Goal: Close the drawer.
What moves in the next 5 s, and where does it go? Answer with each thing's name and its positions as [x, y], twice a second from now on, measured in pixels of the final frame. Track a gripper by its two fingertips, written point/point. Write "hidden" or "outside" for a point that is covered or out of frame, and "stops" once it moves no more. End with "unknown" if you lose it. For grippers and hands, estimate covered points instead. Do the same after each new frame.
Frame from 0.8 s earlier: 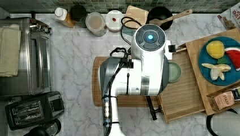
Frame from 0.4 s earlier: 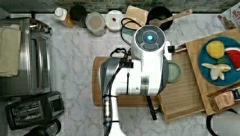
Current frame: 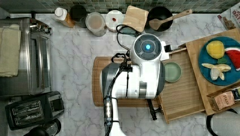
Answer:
wooden drawer with black handle: [176, 85] [176, 85] [176, 85] [176, 85] [176, 85] [176, 85] [176, 85] [176, 85] [178, 84] [182, 83] [190, 80]
small green bowl: [171, 72] [171, 72] [171, 72] [171, 72] [171, 72] [171, 72] [171, 72] [171, 72] [173, 71] [177, 70] [180, 69]
gripper: [141, 64]/[138, 62] [133, 76]/[129, 75] [125, 79]/[122, 80] [129, 83]/[126, 84] [130, 87]/[127, 88] [132, 93]/[129, 95] [140, 97]/[137, 98] [142, 96]/[139, 98] [144, 95]/[142, 96] [150, 92]/[147, 93] [158, 88]/[155, 89]

